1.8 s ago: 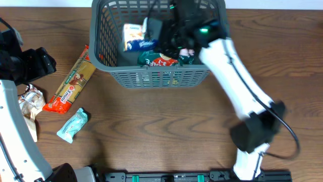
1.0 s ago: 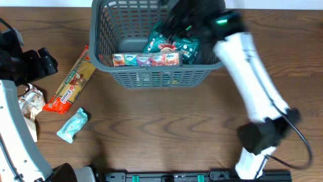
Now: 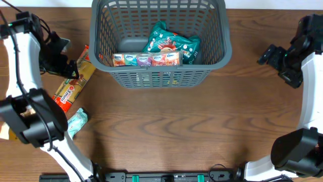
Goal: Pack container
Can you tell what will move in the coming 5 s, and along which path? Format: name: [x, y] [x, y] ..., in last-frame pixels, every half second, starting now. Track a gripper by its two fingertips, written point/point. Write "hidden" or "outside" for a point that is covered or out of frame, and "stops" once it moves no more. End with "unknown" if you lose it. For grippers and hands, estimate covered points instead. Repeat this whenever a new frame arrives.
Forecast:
orange spaghetti packet: [75, 80] [77, 79] [76, 79] [76, 75] [77, 57] [90, 35] [126, 40] [148, 42] stops
robot's left gripper: [50, 71]/[74, 76] [62, 75]/[82, 81] [67, 78]/[81, 81] [75, 83]/[76, 82] [52, 41]/[53, 40] [115, 28]/[116, 29] [149, 25]/[150, 27] [142, 34]/[146, 47] outside/[123, 25] [20, 74]/[59, 68] [52, 125]/[78, 107]
robot's right gripper: [261, 63]/[284, 80] [262, 60]/[285, 77] [263, 60]/[285, 76] [263, 61]/[286, 76] [268, 61]/[292, 76] [275, 63]/[299, 78] [273, 66]/[297, 81] [272, 68]/[297, 83] [272, 68]/[297, 82] [272, 67]/[297, 81] [273, 64]/[298, 78]

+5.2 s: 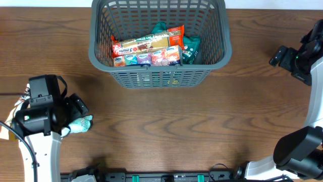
light teal wipes packet: [75, 126] [75, 126] [75, 126] [74, 128] [73, 133] [75, 132] [75, 132] [74, 132] [70, 132] [72, 130] [67, 85]
robot's left gripper: [51, 123]/[77, 106] [53, 92]/[79, 103] [62, 115]/[83, 127] [55, 116]/[77, 127] [66, 120]/[81, 129] [78, 119]/[86, 123] [77, 112]/[87, 115] [71, 117]/[90, 121] [64, 124]/[76, 127] [73, 122]/[73, 123] [57, 78]/[58, 78]

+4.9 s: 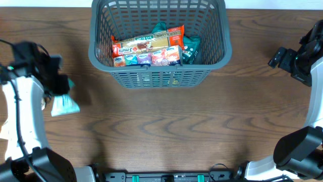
light teal wipes packet: [65, 98] [74, 34] [124, 35] [125, 52] stops
robot's left gripper: [61, 89]/[62, 89] [70, 24]/[71, 24] [126, 25]/[126, 26] [128, 42]/[136, 54] [83, 1]/[110, 27] outside/[8, 60] [13, 104]/[42, 103] [21, 111]/[46, 112] [18, 109]/[44, 112] outside/[27, 107] [6, 118]/[32, 118]

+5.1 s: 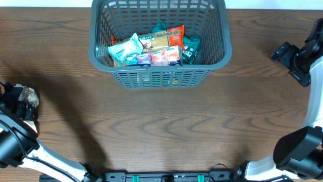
beige and brown pouch: [19, 111] [29, 84] [39, 57] [124, 31] [149, 39] [144, 45] [141, 49] stops
robot's left gripper: [6, 118]/[31, 118] [27, 112]/[28, 112] [36, 57]/[37, 57] [118, 29]/[119, 30] [145, 34]/[145, 35] [139, 27]/[148, 51] [67, 15]/[101, 31] [45, 65]/[82, 69] [63, 93]/[95, 95] [61, 95]/[92, 95] [61, 95]/[92, 95]
robot's right gripper: [275, 58]/[296, 76] [275, 58]/[296, 76] [275, 59]/[297, 76] [273, 61]/[296, 76] [270, 65]/[294, 79] [270, 58]/[294, 71] [250, 24]/[279, 24] [256, 41]/[288, 42] [243, 94]/[274, 95] [235, 115]/[263, 116] [235, 118]/[263, 119]

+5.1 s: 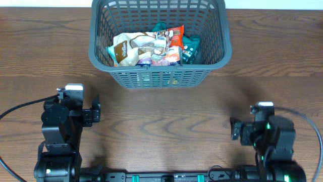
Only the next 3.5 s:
robot's left gripper: [61, 95]/[92, 95] [61, 95]/[92, 95] [61, 95]/[92, 95] [61, 95]/[92, 95] [61, 95]/[92, 95] [71, 96]/[103, 100] [83, 97]/[112, 101] [86, 101]/[114, 105]
robot's right gripper: [234, 119]/[263, 119] [226, 106]/[257, 99] [220, 105]/[247, 99] [223, 104]/[251, 100] stops

